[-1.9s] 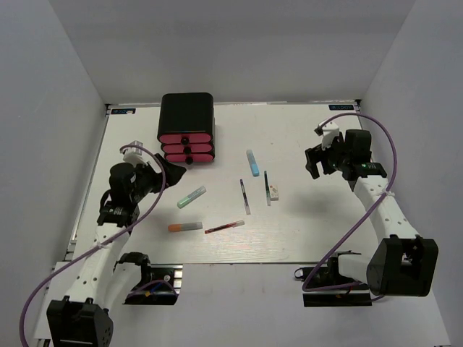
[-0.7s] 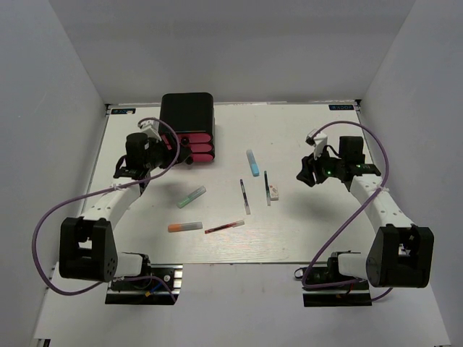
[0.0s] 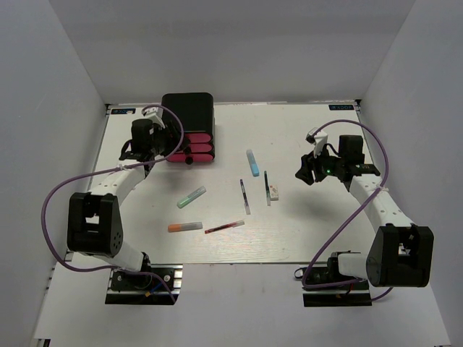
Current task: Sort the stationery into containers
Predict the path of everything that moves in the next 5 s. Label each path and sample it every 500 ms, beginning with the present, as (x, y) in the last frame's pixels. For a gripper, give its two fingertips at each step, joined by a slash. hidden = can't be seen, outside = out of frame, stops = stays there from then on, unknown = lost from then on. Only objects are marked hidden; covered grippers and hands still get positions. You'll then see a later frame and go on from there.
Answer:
blue highlighter: (252, 163) (252, 163) (252, 163) (252, 163) (252, 163) (252, 163) (248, 162) (221, 126) (189, 128) (182, 131) (182, 135)
robot's left gripper: (177, 143)/(189, 140) (182, 141)/(189, 139) (182, 149)/(188, 147) (177, 153)/(193, 149) (169, 163)/(187, 161) (165, 197)/(181, 189) (169, 213)/(182, 198) (172, 222)/(181, 201) (174, 230)/(181, 208) stops
robot's right gripper: (296, 175)/(305, 167) (295, 174)/(304, 167) (293, 175)/(302, 167) (285, 176)/(294, 167) (260, 158)/(270, 151) (249, 165)/(260, 160) (247, 168)/(250, 166) (225, 129)/(227, 123) (190, 131)/(191, 126) (185, 136)/(186, 130) (186, 138)/(186, 133)

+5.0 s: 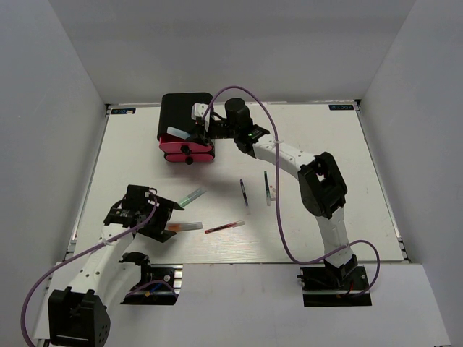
orange highlighter: (185, 227) (185, 227) (185, 227) (185, 227) (185, 227) (185, 227) (185, 227) (185, 227) (186, 228) (186, 196) (190, 153)
robot's left gripper: (175, 232)/(183, 210) (175, 233)/(182, 211) (175, 234)/(182, 212) (175, 234)/(183, 212) (175, 235)/(183, 213) (175, 236)/(183, 214) (175, 240)/(183, 218) (175, 233)/(183, 214) (178, 233)/(182, 223) (181, 210)/(182, 205) (184, 154)/(185, 149)
robot's right gripper: (185, 138)/(186, 133) (185, 140)/(185, 135) (183, 139)/(184, 134) (184, 132)/(185, 126) (185, 135)/(186, 130) (186, 143)/(187, 132) (188, 142)/(189, 131) (220, 142)/(223, 130) (241, 151)/(245, 140) (250, 155)/(254, 144) (254, 156)/(259, 146)

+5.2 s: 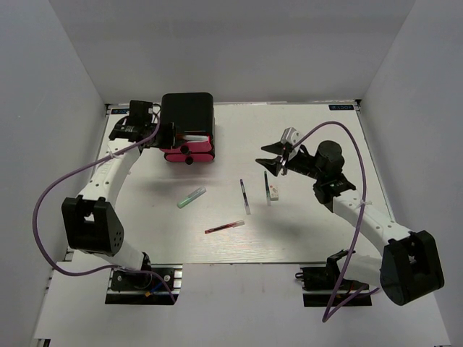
green highlighter: (192, 197) (192, 197) (192, 197) (192, 197) (192, 197) (192, 197) (192, 197) (191, 199) (189, 194) (187, 158) (190, 137)
robot's left gripper: (185, 140)/(186, 135) (184, 134)/(184, 129) (183, 138)/(183, 131) (182, 131)/(182, 126) (172, 173)/(173, 163) (181, 207)/(183, 188) (185, 210)/(187, 193) (186, 206)/(187, 194) (181, 200)/(182, 194) (179, 160)/(180, 154) (181, 140)/(181, 133)
robot's right gripper: (256, 158)/(261, 147) (257, 160)/(263, 150) (258, 160)/(263, 149) (258, 161)/(264, 149) (258, 162)/(264, 151) (259, 167)/(264, 156) (259, 167)/(265, 156) stops

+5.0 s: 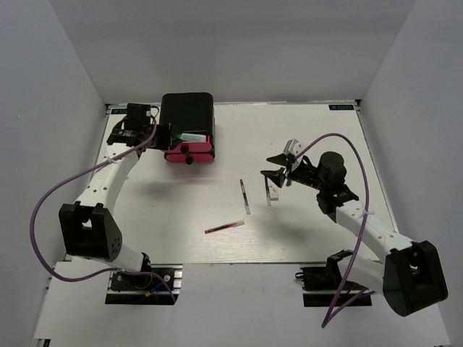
robot's left gripper: (181, 139)/(181, 133) (181, 137)/(181, 131) (179, 140)/(179, 128) (177, 122)/(177, 122) (179, 149)/(179, 149) (181, 160)/(181, 160) (185, 160)/(185, 160) (187, 155)/(187, 155) (183, 151)/(183, 151) (181, 141)/(181, 141) (181, 142)/(181, 142)

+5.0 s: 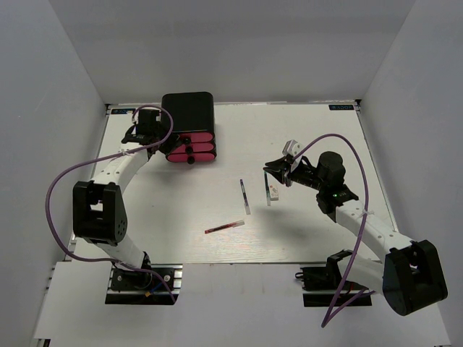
robot's left gripper: (181, 142)/(181, 142) (178, 162)/(183, 156) (181, 161)/(187, 154) (183, 155)/(190, 148) (185, 155)/(191, 148) (187, 152)/(191, 148) (184, 166)/(189, 162) (180, 174)/(189, 166) (173, 175)/(183, 167) (168, 193)/(179, 186) (167, 198)/(180, 188)
robot's right gripper: (263, 167)/(265, 164) (264, 170)/(266, 166) (264, 170)/(266, 165) (264, 170)/(267, 165) (265, 169)/(267, 165) (265, 170)/(267, 165) (265, 170)/(267, 165) (264, 178)/(269, 168) (267, 177)/(268, 176) (267, 173)/(269, 172) (267, 181)/(271, 180)

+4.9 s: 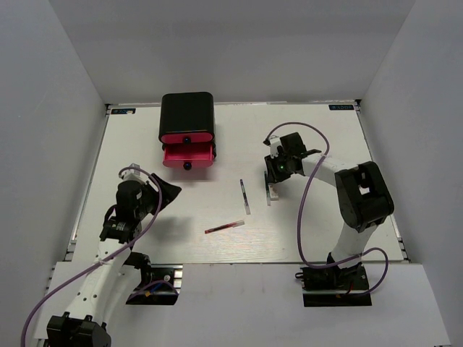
green pen: (267, 188) (262, 188) (260, 189) (259, 188) (254, 184) (204, 154) (184, 154) (180, 150) hidden hidden hidden
robot's left gripper: (167, 197)/(179, 188) (167, 200)/(180, 190) (167, 200)/(180, 191) (167, 202)/(179, 192) (170, 203)/(182, 192) (172, 198)/(184, 188) (172, 197)/(185, 191) (172, 195)/(186, 190) (173, 194)/(186, 191) (178, 188)/(191, 186) (200, 188)/(204, 189)
robot's right gripper: (268, 181)/(272, 179) (263, 182)/(267, 180) (256, 183)/(261, 181) (254, 185)/(258, 182) (251, 183)/(251, 183) (200, 146)/(200, 146) (177, 154)/(177, 154) (176, 146)/(176, 146) (181, 142)/(181, 141) (186, 150)/(186, 145) (231, 133)/(233, 129)

